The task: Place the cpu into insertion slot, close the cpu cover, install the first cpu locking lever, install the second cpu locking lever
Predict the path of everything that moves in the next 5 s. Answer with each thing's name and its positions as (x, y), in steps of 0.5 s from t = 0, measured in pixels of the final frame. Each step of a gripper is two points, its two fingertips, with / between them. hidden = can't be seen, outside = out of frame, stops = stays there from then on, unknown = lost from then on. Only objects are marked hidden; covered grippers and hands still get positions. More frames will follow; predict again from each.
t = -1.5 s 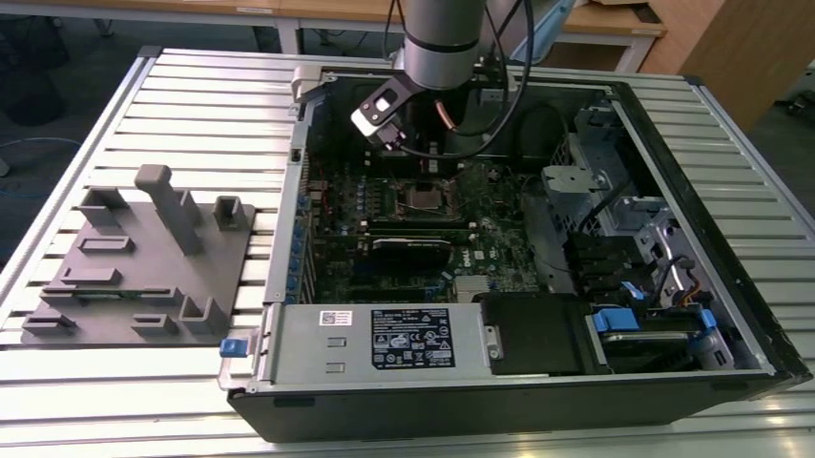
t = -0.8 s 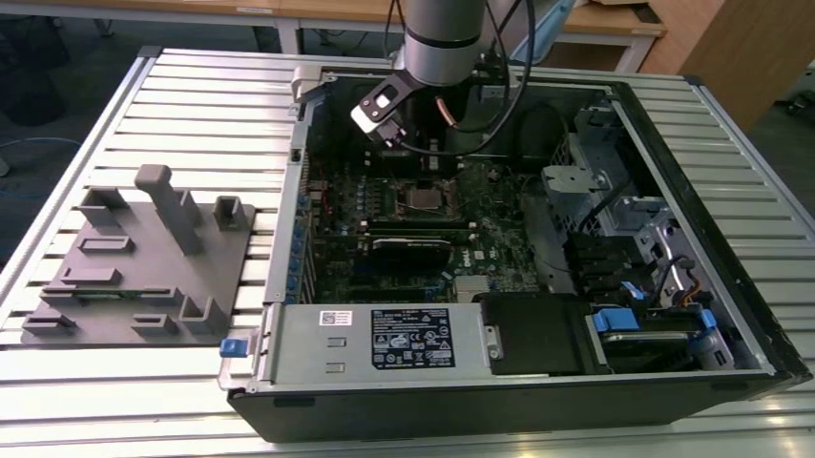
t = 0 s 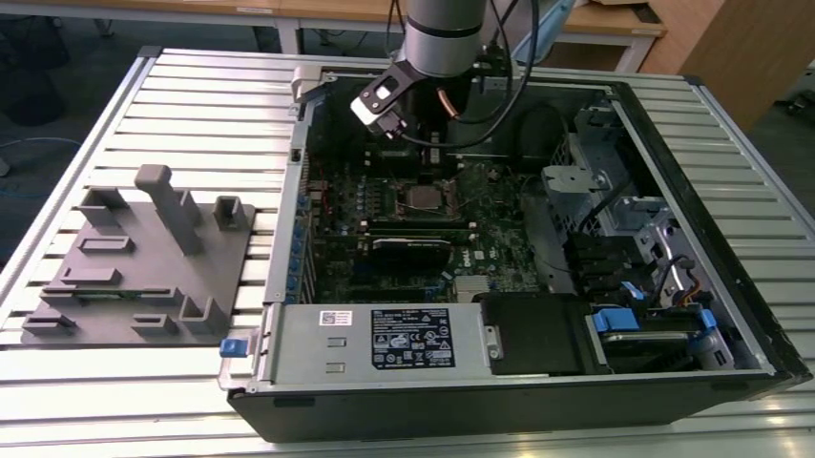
gripper: (425, 189)/(425, 189) (426, 186)/(426, 186) (427, 180)/(427, 180) (427, 177)/(427, 177) (427, 175)/(427, 175) (428, 173)/(428, 173) (428, 173)/(428, 173) (428, 173)/(428, 173) (432, 173)/(432, 173) stops

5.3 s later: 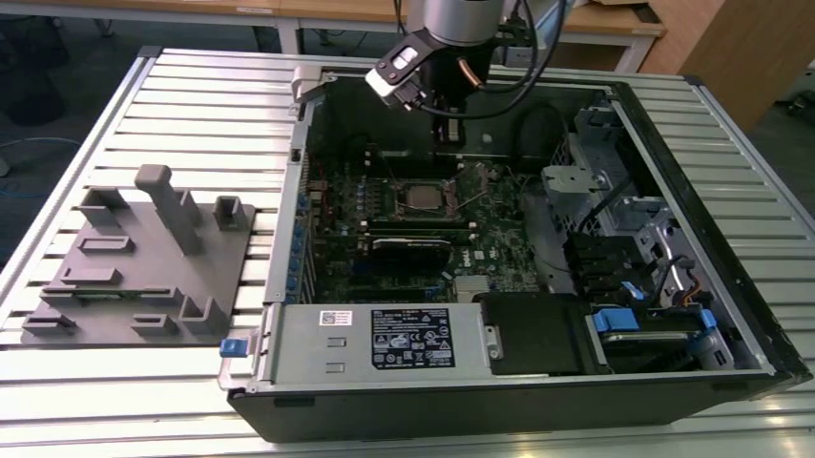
gripper: (439, 173)/(439, 173) (443, 173)/(443, 173) (448, 173)/(448, 173) (448, 173)/(448, 173) (449, 173)/(449, 173) (449, 173)/(449, 173) (450, 172)/(450, 172) (450, 172)/(450, 172) (451, 172)/(451, 172) stops

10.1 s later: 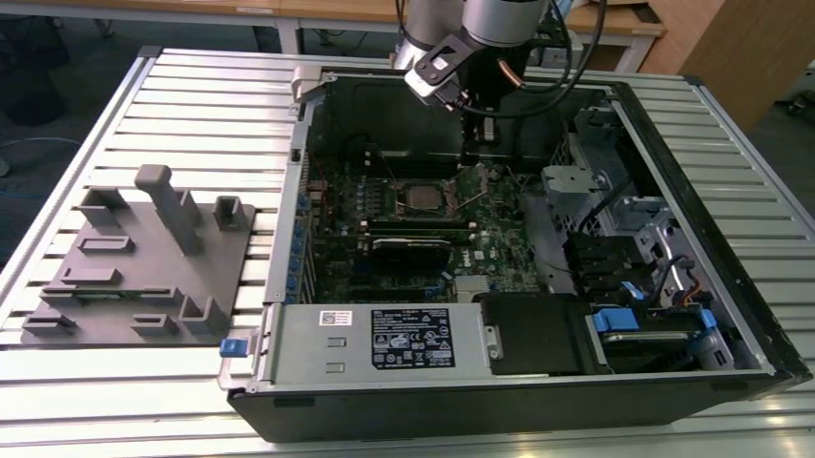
gripper: (467, 172)/(467, 172) (467, 172)/(467, 172) (469, 172)/(469, 172) (471, 172)/(471, 172) (473, 172)/(473, 172) (474, 172)/(474, 172) (475, 172)/(475, 172) (477, 172)/(477, 172) (479, 172)/(479, 172) (483, 173)/(483, 172) (488, 173)/(488, 173)

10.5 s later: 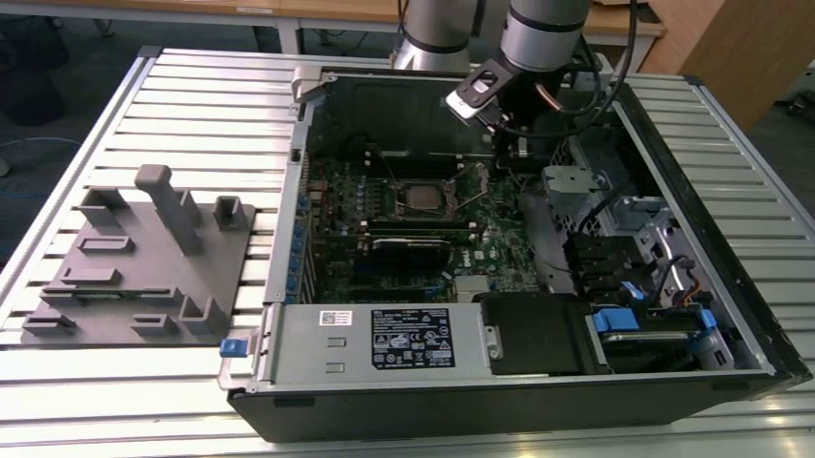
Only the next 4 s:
metal CPU cover frame: (469, 186) (464, 185) (459, 183) (454, 182) (449, 181) (440, 186) (430, 193) (424, 197) (424, 197)
gripper: (495, 183)/(495, 183) (490, 184)/(490, 184) (482, 184)/(482, 184) (472, 184)/(472, 184) (460, 184)/(460, 184) (449, 184)/(449, 184) stops

